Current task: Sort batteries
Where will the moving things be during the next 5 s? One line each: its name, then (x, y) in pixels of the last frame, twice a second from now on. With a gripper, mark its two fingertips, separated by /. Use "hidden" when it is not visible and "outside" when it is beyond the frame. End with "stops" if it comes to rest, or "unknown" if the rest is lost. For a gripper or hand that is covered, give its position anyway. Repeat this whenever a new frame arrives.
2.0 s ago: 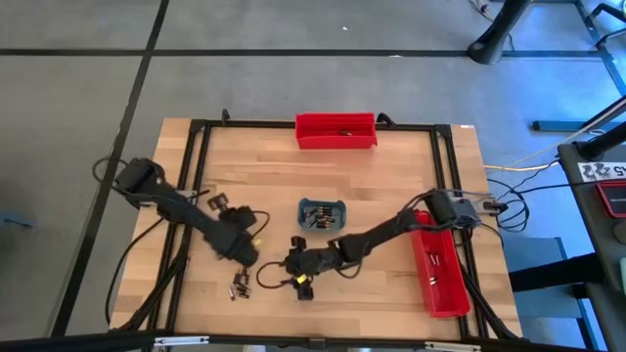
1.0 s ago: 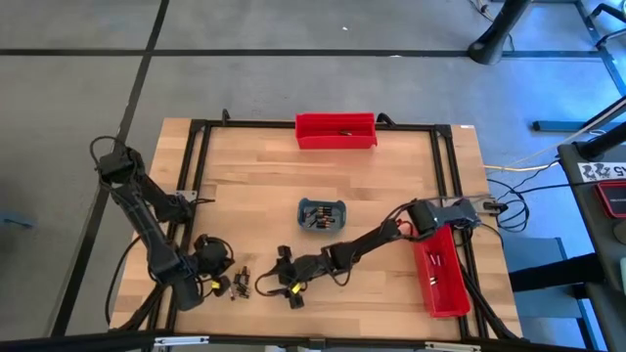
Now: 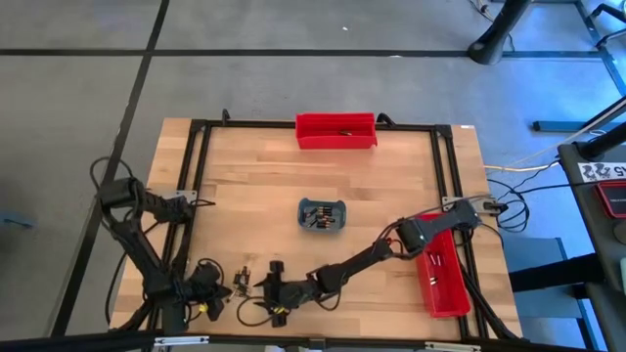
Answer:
robot's left gripper: (233, 293)/(233, 293) (240, 289)/(240, 290) (233, 279)/(233, 279) (231, 286)/(231, 286) (233, 290)/(233, 290) (237, 277)/(237, 277) stops
robot's right gripper: (254, 302)/(254, 286) (252, 299)/(253, 283) (253, 294)/(253, 279) (260, 321)/(259, 305) (271, 321)/(269, 304) (252, 280)/(254, 266) (252, 278)/(253, 264) (259, 274)/(257, 266) (261, 257)/(261, 256) (288, 217)/(287, 215) (319, 220)/(319, 218)

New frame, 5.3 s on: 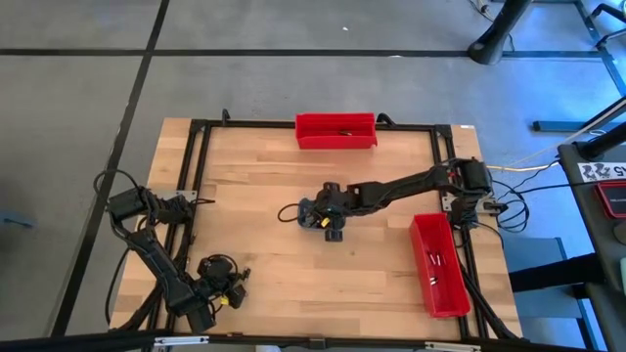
robot's left gripper: (241, 276)/(241, 276) (232, 281)/(232, 281) (245, 269)/(245, 269) (252, 267)/(252, 267) (247, 266)/(247, 266) (247, 267)/(247, 267) (246, 271)/(246, 271) (244, 273)/(244, 273) (244, 272)/(244, 273) (245, 267)/(245, 267) (246, 267)/(246, 267)
robot's right gripper: (318, 220)/(318, 214) (297, 225)/(296, 214) (276, 274)/(271, 263) (276, 295)/(269, 281) (266, 295)/(258, 277) (269, 285)/(267, 281) (267, 272)/(265, 268) (275, 246)/(274, 241) (287, 231)/(286, 228) (273, 221)/(272, 217) (273, 216)/(271, 203)

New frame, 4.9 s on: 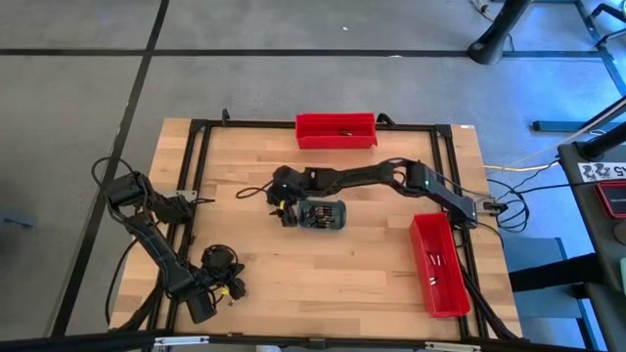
robot's left gripper: (246, 267)/(246, 267) (246, 267)/(246, 267) (246, 266)/(246, 266) (246, 266)/(246, 266) (246, 266)/(246, 266) (246, 266)/(246, 266) (249, 263)/(249, 263) (250, 262)/(250, 262) (251, 261)/(251, 261) (263, 224)/(269, 229) (273, 206)/(283, 216)
robot's right gripper: (271, 215)/(269, 203) (276, 214)/(274, 203) (273, 202)/(272, 191) (274, 206)/(272, 197) (278, 201)/(277, 200) (266, 179)/(266, 178) (316, 215)/(316, 214) (321, 212)/(321, 210) (326, 220)/(326, 212) (339, 210)/(340, 198) (340, 237)/(342, 226)

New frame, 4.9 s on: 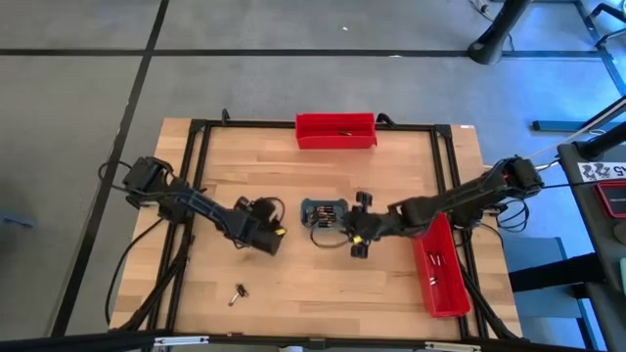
black and copper battery: hidden hidden (276, 213) (280, 219) (285, 229) hidden hidden hidden hidden hidden (324, 210)
robot's left gripper: (266, 206)/(277, 215) (284, 205)/(291, 215) (268, 186)/(276, 194) (277, 209)/(281, 222) (285, 219)/(289, 232) (284, 229)/(285, 231) (293, 226)/(293, 227) (330, 207)/(331, 208) (334, 210)/(335, 214) (330, 185)/(333, 194) (280, 232)/(282, 237)
robot's right gripper: (339, 230)/(340, 219) (325, 236)/(327, 224) (323, 228)/(325, 216) (309, 219)/(310, 208) (314, 237)/(313, 226) (327, 253)/(326, 241) (332, 248)/(333, 236) (357, 237)/(361, 226) (358, 242)/(361, 230) (358, 243)/(361, 231) (353, 250)/(356, 238)

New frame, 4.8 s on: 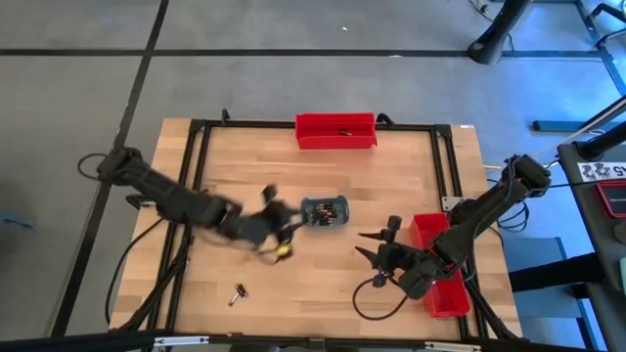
silver and black battery: (233, 300) (233, 300) (233, 300) hidden hidden (231, 294) (241, 288) (258, 277) (274, 266) (308, 269) (316, 259)
robot's left gripper: (306, 208)/(308, 216) (248, 263)/(249, 267) (232, 279)/(236, 285) (236, 302)/(238, 307) (231, 306)/(232, 310) (228, 295)/(231, 306) (230, 295)/(231, 302) (218, 307)/(218, 309) (268, 268)/(269, 270) (316, 290)/(316, 292) (317, 258)/(317, 260)
robot's right gripper: (356, 247)/(359, 235) (352, 253)/(355, 241) (351, 253)/(354, 241) (350, 256)/(352, 244) (350, 256)/(352, 243) (350, 256)/(352, 244) (349, 256)/(351, 244) (349, 258)/(351, 246) (340, 286)/(336, 272) (339, 290)/(334, 277) (331, 282)/(328, 268)

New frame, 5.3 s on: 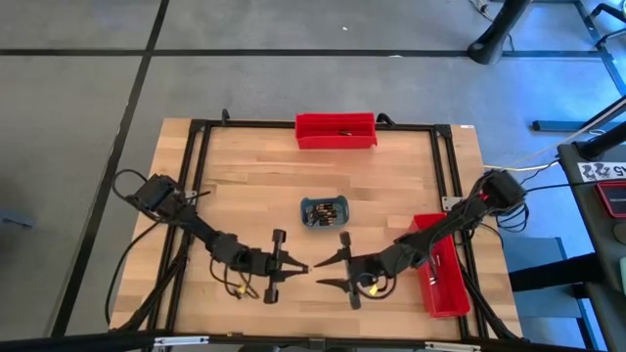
silver and black battery: (307, 269) (304, 274) (302, 278) (341, 269) (403, 252) hidden hidden hidden hidden (437, 256) hidden
robot's left gripper: (308, 267)/(308, 269) (303, 275)/(303, 277) (303, 275)/(303, 277) (309, 267)/(308, 278) (312, 266)/(310, 278) (312, 266)/(310, 278) (312, 266)/(310, 278) (312, 265)/(311, 277) (312, 265)/(311, 277) (309, 280)/(308, 291) (244, 300)/(244, 312)
robot's right gripper: (317, 282)/(315, 268) (310, 290)/(308, 276) (297, 288)/(296, 277) (324, 274)/(325, 272) (400, 254)/(401, 252) (433, 255)/(435, 253) (436, 260)/(437, 259) (433, 259)/(435, 257) (435, 260)/(440, 255) (410, 251)/(412, 242) (345, 268)/(347, 258)

